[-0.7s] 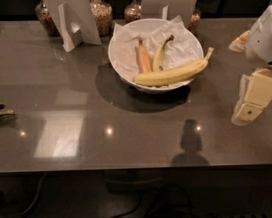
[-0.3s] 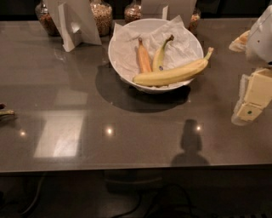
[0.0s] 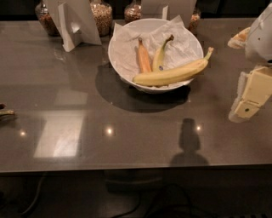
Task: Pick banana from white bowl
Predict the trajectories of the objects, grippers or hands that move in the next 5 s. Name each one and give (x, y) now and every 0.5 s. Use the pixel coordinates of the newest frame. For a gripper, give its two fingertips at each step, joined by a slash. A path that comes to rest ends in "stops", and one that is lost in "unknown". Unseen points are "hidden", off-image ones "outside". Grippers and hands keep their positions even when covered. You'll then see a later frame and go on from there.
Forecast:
robot gripper: (233, 119)/(229, 44) (219, 109)/(222, 36) (203, 96)/(209, 31) (186, 79)/(191, 35) (174, 69)/(176, 42) (166, 67)/(165, 45) (160, 71)/(160, 44) (159, 75)/(158, 49) (160, 78)/(159, 54) (160, 82)/(160, 58) (160, 86)/(160, 62)

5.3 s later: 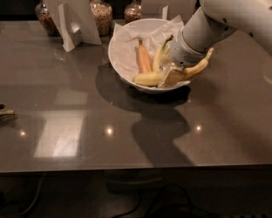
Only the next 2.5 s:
large yellow banana: (174, 74) (174, 74) (175, 74) (175, 72) (175, 68) (175, 66)
robot gripper: (160, 87)/(160, 64) (160, 87)/(160, 67) (161, 86)/(161, 68) (164, 84)/(163, 67) (167, 80)/(166, 62) (170, 77)/(167, 59)

